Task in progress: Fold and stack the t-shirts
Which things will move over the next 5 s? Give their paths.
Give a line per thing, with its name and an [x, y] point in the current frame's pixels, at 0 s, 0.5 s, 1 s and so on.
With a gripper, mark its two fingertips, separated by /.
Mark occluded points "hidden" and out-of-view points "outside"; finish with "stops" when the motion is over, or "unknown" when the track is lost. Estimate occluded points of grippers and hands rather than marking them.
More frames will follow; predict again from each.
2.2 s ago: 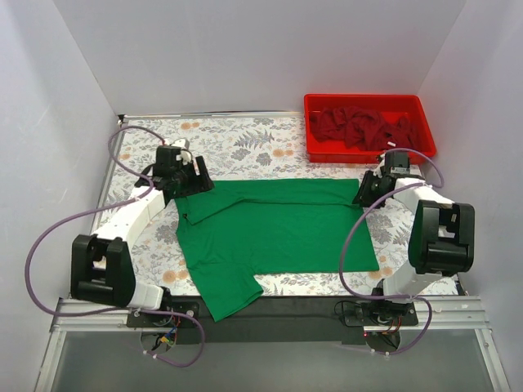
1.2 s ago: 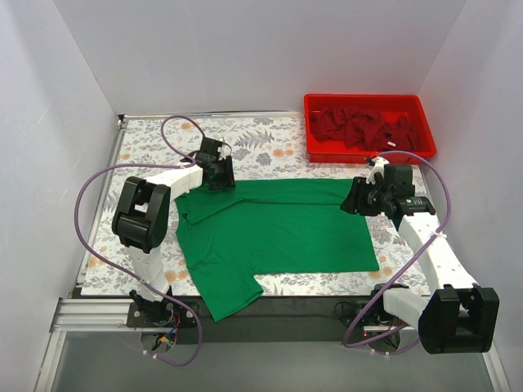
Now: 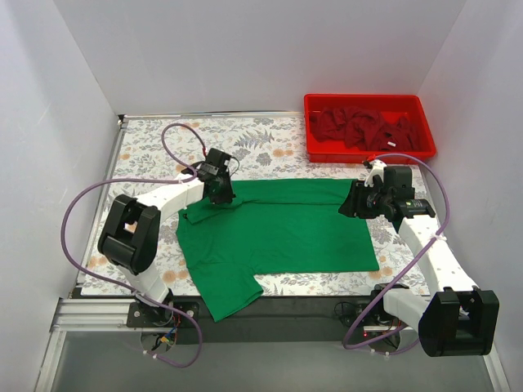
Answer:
green t-shirt: [267, 235] [269, 237] [269, 237] [268, 236] [266, 235] [267, 233] [268, 224] [269, 220] stops
robot's left gripper: [230, 201]/[232, 200] [240, 222]/[247, 219] [215, 196]/[229, 190] [197, 189]/[204, 185] [183, 193]/[188, 189] [182, 188]/[191, 181] [191, 181]/[197, 176] [183, 177]/[196, 166] [175, 225]/[190, 213] [185, 255]/[196, 247] [189, 257]/[199, 249]
robot's right gripper: [339, 210]/[349, 210] [337, 211]/[347, 211] [338, 204]/[348, 205] [337, 193]/[346, 195] [344, 196]/[352, 199] [344, 195]/[352, 199] [345, 185]/[352, 188] [350, 177]/[362, 181] [359, 205]/[379, 211] [360, 217]/[380, 223] [359, 226]/[379, 232]

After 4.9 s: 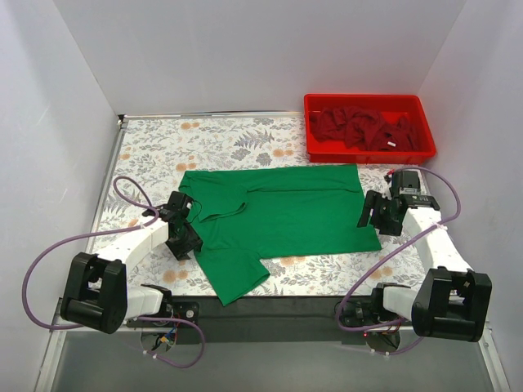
green t-shirt: [269, 220] [269, 220] [269, 220] [269, 220] [268, 218] [265, 211] [265, 205] stops
robot's left gripper: [189, 257]/[199, 249] [195, 253]/[198, 251] [195, 253]/[197, 251] [194, 253]/[196, 251] [190, 249]/[193, 247] [187, 234]/[189, 232] [187, 224]/[189, 222] [187, 218]/[189, 216] stops
robot's right gripper: [359, 225]/[379, 231] [361, 235]/[380, 243] [366, 246]/[381, 254] [372, 247]/[379, 252] [375, 248]/[377, 249] [378, 220]/[380, 221] [376, 208]/[377, 209] [373, 204]/[374, 205] [369, 201]/[371, 201] [365, 201]/[367, 202] [360, 201]/[365, 203]

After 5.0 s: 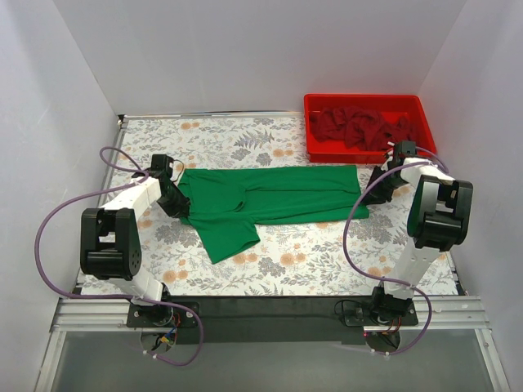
robot's left gripper: [185, 216]/[188, 214] [178, 217]/[198, 200] [204, 253]/[221, 243] [214, 258]/[223, 253] [225, 214]/[228, 213] [218, 175]/[220, 174] [216, 168]/[219, 167] [206, 171]/[220, 163] [174, 214]/[194, 200] [180, 225]/[193, 214] [183, 224]/[189, 219]
robot's right gripper: [360, 200]/[365, 203] [350, 183]/[369, 190] [332, 209]/[351, 212] [332, 214]/[351, 216] [332, 213]/[351, 216] [334, 213]/[353, 214] [335, 214]/[354, 215] [341, 214]/[362, 217] [354, 212]/[371, 221] [354, 212]/[366, 223] [357, 207]/[366, 218]

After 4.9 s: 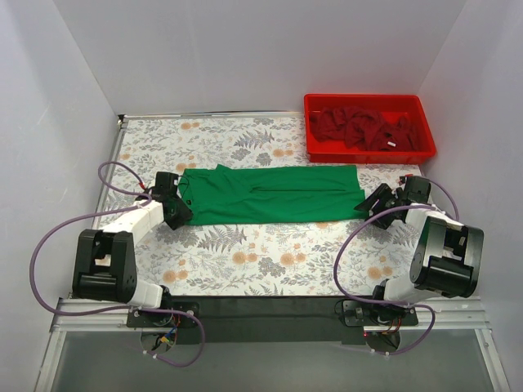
green t-shirt: [272, 196] [272, 197] [272, 201] [271, 208] stops
robot's left gripper: [182, 224]/[189, 218] [183, 222]/[186, 219] [174, 223]/[178, 221] [173, 234]/[180, 230] [183, 199]/[202, 193] [236, 182]/[248, 184] [242, 197]/[251, 197] [242, 199]/[248, 199] [242, 198]/[245, 198] [241, 191]/[244, 191] [244, 190]/[247, 189]
robot's right gripper: [356, 208]/[366, 218] [363, 214]/[365, 217] [369, 224]/[370, 226] [367, 226]/[374, 232] [359, 221]/[375, 229] [351, 222]/[368, 227] stops

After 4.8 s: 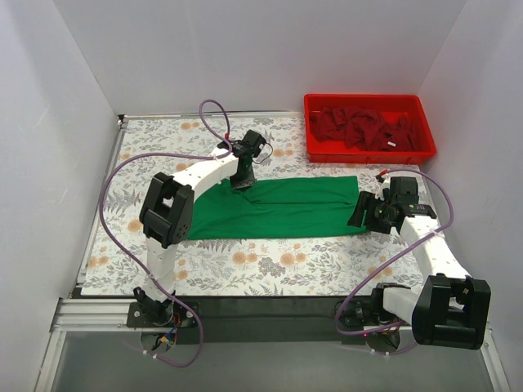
green t-shirt: [271, 208] [271, 208] [271, 208] [271, 208] [270, 207] [264, 205] [254, 209] [252, 212] [249, 210] [245, 206] [242, 203]
robot's left gripper: [242, 190]/[244, 189] [245, 190]/[248, 189] [245, 185]/[251, 182] [215, 190]/[229, 182] [187, 234]/[194, 227] [177, 210]/[184, 204] [159, 213]/[170, 202] [183, 198]/[196, 188] [193, 193]/[205, 185] [203, 158]/[217, 152] [205, 154]/[225, 147]
robot's right gripper: [349, 223]/[365, 227] [348, 223]/[365, 227] [348, 223]/[364, 227] [347, 223]/[363, 227] [346, 223]/[362, 227] [334, 236]/[350, 237] [321, 254]/[338, 254] [320, 246]/[334, 243] [306, 266]/[318, 259] [252, 284]/[260, 276] [250, 262]/[259, 251]

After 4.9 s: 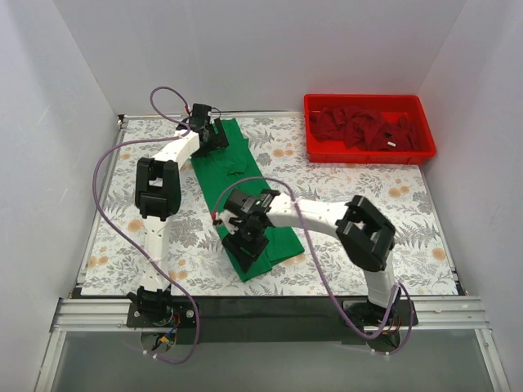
robot's left gripper: [205, 154]/[225, 146] [198, 149]/[220, 139] [201, 162]/[222, 153] [203, 164]/[223, 156] [203, 162]/[223, 155] [204, 158]/[225, 152] [191, 174]/[216, 161] [205, 269]/[228, 257] [212, 277]/[227, 269] [213, 278]/[227, 272] [214, 279]/[231, 271]
robot's right gripper: [244, 271]/[253, 260] [271, 248]/[279, 241] [265, 253]/[273, 247] [268, 256]/[271, 254] [269, 259]/[271, 258] [253, 265]/[260, 259] [277, 230]/[295, 221] [289, 248]/[303, 243] [286, 253]/[298, 249] [283, 255]/[291, 252] [282, 256]/[289, 254]

